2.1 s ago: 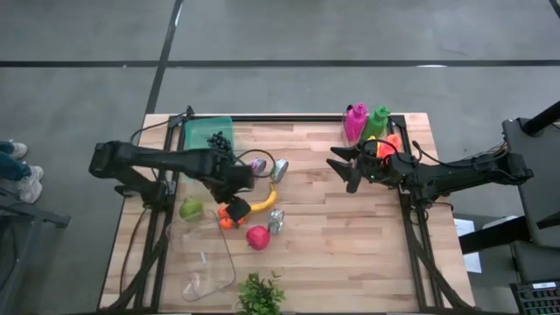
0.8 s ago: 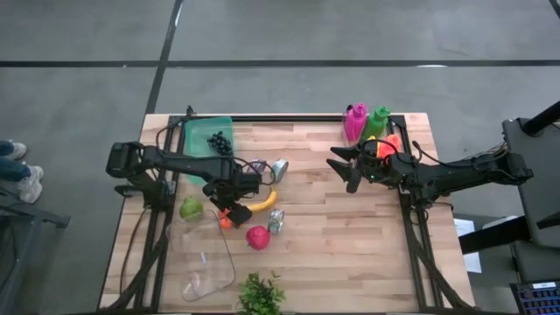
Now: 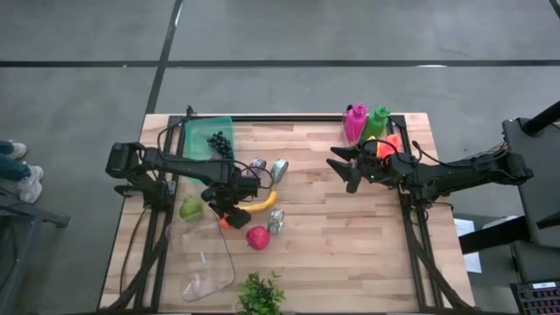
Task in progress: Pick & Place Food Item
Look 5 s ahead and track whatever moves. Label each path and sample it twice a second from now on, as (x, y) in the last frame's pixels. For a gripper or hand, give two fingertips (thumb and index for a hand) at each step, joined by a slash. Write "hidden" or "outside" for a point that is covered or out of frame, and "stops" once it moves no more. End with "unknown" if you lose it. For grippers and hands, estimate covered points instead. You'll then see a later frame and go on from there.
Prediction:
cluster of small oranges: (229, 217) (229, 217) (231, 212) (232, 207) (229, 184) (213, 170) (204, 164) stops
robot's left gripper: (222, 217)/(231, 225) (224, 219)/(228, 222) (226, 219)/(226, 220) (230, 207)/(231, 208) (215, 173)/(216, 173) (197, 168)/(198, 168) (200, 171)/(200, 171) (201, 173)/(201, 173) (202, 176)/(203, 176) (200, 174)/(206, 177) (201, 169)/(213, 172)

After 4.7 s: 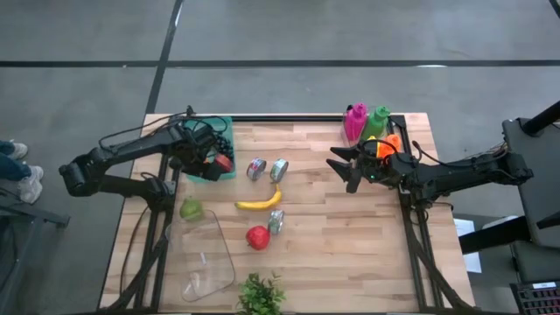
small red fruit: hidden hidden hidden hidden hidden (63, 277) (96, 256) hidden hidden (25, 295) hidden
human hand: outside outside outside outside outside (23, 131)/(31, 130) (50, 204)/(59, 202) outside outside (19, 297)/(33, 297) outside
robot's left gripper: (200, 175)/(210, 179) (203, 168)/(215, 171) (195, 190)/(209, 192) (184, 198)/(199, 192) (183, 206)/(197, 199) (185, 210)/(199, 203) (182, 214)/(200, 203) (179, 212)/(198, 200) (182, 219)/(200, 207) stops

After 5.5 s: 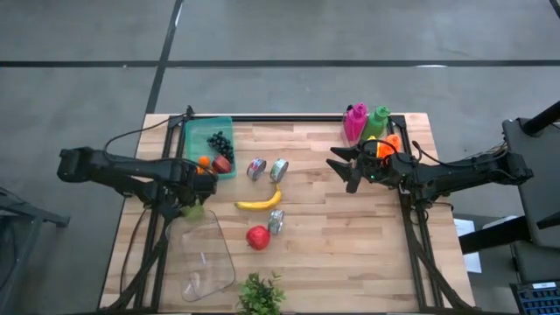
green pear: (192, 208) hidden hidden hidden (201, 147) stops
robot's left gripper: (185, 214)/(201, 204) (185, 210)/(203, 199) (190, 174)/(207, 166) (189, 155)/(207, 150) (193, 153)/(210, 148) (192, 153)/(212, 148) (201, 147)/(220, 144) (229, 162)/(241, 174) (233, 193)/(238, 215) (243, 207)/(241, 231) (241, 210)/(238, 235)

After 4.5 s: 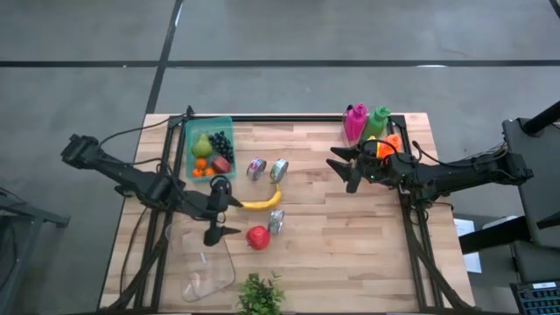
robot's left gripper: (243, 207)/(241, 231) (241, 210)/(238, 235) (242, 213)/(239, 236) (247, 221)/(242, 245) (256, 225)/(250, 250) (260, 228)/(256, 250) (262, 229)/(258, 252) (262, 229)/(258, 251) (262, 230)/(258, 250) (261, 228)/(258, 248) (259, 215)/(257, 236)

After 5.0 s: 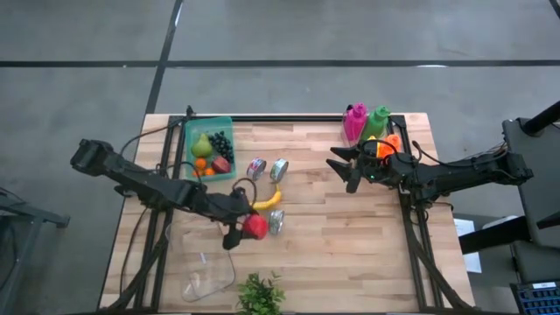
red pomegranate: (255, 227) (248, 202) (237, 182) (222, 170) (209, 159) (203, 148) (209, 141) (212, 143) (215, 144) stops
robot's left gripper: (259, 215)/(257, 236) (245, 188)/(252, 205) (236, 172)/(248, 182) (217, 164)/(231, 167) (204, 160)/(220, 158) (192, 144)/(210, 142) (201, 139)/(218, 139) (203, 138)/(221, 139) (204, 133)/(223, 134) (214, 143)/(231, 147) (233, 163)/(247, 177)

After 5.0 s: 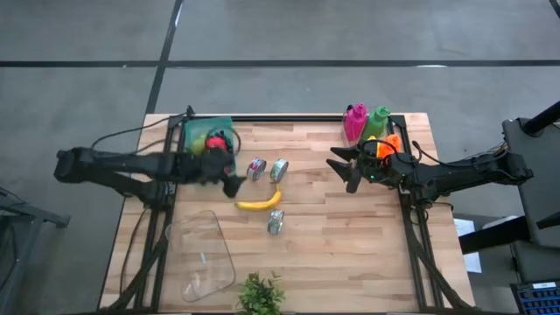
yellow banana: (261, 203) (261, 203) (261, 203) (261, 203) (261, 202) (259, 198) (258, 198) (257, 191) (233, 172) (198, 157) (196, 155)
robot's left gripper: (233, 163)/(247, 177) (248, 199)/(256, 220) (251, 200)/(257, 220) (253, 199)/(259, 219) (252, 202)/(257, 215) (254, 204)/(256, 210) (254, 205)/(256, 209) (256, 199)/(258, 203) (231, 177)/(234, 180) (201, 162)/(205, 163) (195, 157)/(200, 157)

